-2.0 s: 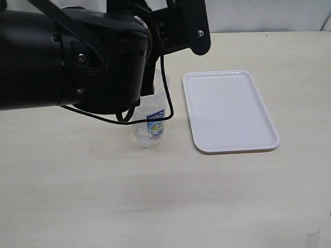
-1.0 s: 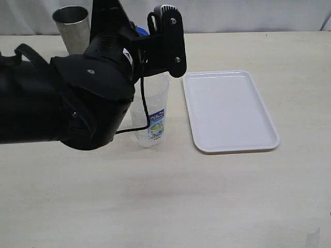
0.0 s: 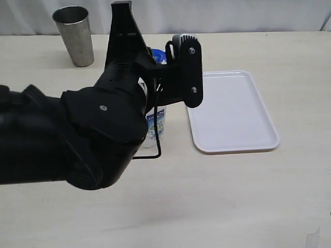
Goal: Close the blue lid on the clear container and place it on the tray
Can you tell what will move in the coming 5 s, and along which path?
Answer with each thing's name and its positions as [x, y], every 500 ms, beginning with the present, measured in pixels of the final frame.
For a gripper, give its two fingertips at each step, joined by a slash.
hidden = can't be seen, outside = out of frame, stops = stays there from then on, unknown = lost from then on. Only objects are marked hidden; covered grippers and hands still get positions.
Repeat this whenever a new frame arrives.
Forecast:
blue lid: [147, 62] [147, 59] [146, 56] [146, 53] [144, 52] [145, 52] [146, 51] [145, 50] [140, 47] [135, 43] [134, 42]
left gripper: [144, 75]/[144, 80] [144, 72]/[144, 76] [144, 69]/[144, 73] [144, 66]/[144, 70] [142, 65]/[142, 69] [143, 64]/[143, 68] [144, 62]/[144, 66] [143, 61]/[143, 65] [138, 57]/[138, 61] [133, 53]/[133, 58] [132, 53]/[132, 57]

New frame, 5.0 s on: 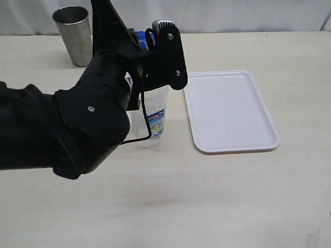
blue lid: [134, 42] [122, 27] [127, 42] [138, 52] [145, 61] [144, 71] [147, 78] [151, 80] [152, 81] [149, 81] [147, 81]
left gripper: [132, 53]/[132, 57] [120, 37]/[120, 41] [125, 52]/[125, 56] [136, 60]/[136, 65] [142, 67]/[142, 71] [141, 79]/[141, 83] [144, 93]/[144, 97] [148, 97]/[148, 101] [149, 99]/[149, 103] [147, 99]/[147, 103] [145, 94]/[145, 106]

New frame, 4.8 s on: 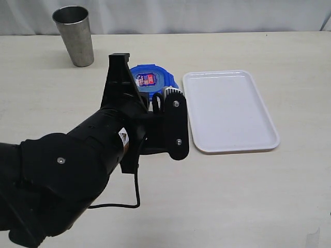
left gripper: [146, 98]/[146, 102] [142, 88]/[143, 111] [112, 85]/[116, 111] [79, 53]/[81, 71] outside outside [101, 47]/[101, 52] [109, 63]/[109, 68] [109, 61]/[109, 67] [113, 66]/[113, 71] [117, 73]/[117, 79]
right gripper: outside outside outside outside outside outside outside outside outside [195, 72]/[192, 80] [187, 93]/[186, 101]

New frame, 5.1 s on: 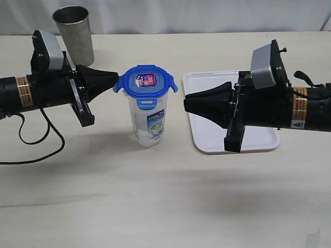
left gripper: [118, 75]/[118, 80] [121, 79]/[119, 85] [121, 81]/[119, 87] [121, 79]/[119, 85] [121, 79]/[119, 85] [118, 77]/[117, 83] [115, 75]/[115, 81] [114, 73]/[114, 78] stops
right gripper: [186, 98]/[184, 105] [186, 98]/[184, 105] [186, 85]/[184, 91] [174, 91]/[172, 98] [175, 82]/[173, 88] [186, 79]/[184, 85] [200, 69]/[198, 75] [223, 31]/[221, 36] [164, 46]/[162, 50] [146, 76]/[144, 79] [145, 82]/[143, 86]

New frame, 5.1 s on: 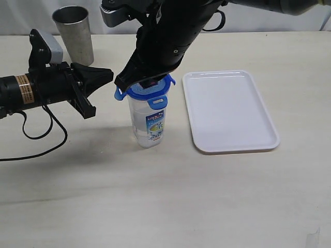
left gripper: [113, 72]/[113, 78] [113, 72]/[113, 78] [113, 72]/[113, 78] [113, 72]/[113, 78] [113, 73]/[113, 78] [113, 77]/[113, 82] [110, 94]/[110, 100] [109, 108]/[113, 120] [117, 104]/[138, 141] [133, 96]/[154, 130] [138, 95]/[159, 126]
right gripper: [145, 82]/[143, 86] [144, 76]/[141, 80] [142, 75]/[140, 79] [142, 76]/[139, 81] [146, 69]/[143, 73] [153, 63]/[151, 67] [160, 64]/[157, 68] [165, 64]/[162, 69] [164, 64]/[162, 69] [163, 64]/[160, 68] [155, 62]/[152, 67]

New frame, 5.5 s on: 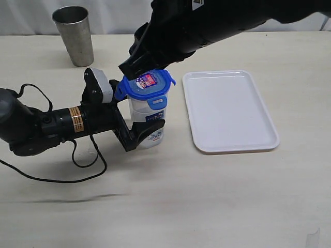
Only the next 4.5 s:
blue lid: [145, 83] [145, 85] [145, 85] [145, 85] [141, 84] [134, 85] [140, 86] [142, 86] [142, 86] [139, 85]
right gripper: [147, 61]/[144, 66] [168, 47]/[165, 51] [166, 60]/[166, 64] [159, 80]/[161, 85] [151, 78]/[154, 83] [141, 79]/[144, 84] [147, 79]/[150, 84] [150, 78]/[155, 83] [147, 92]/[151, 96] [144, 95]/[147, 100]

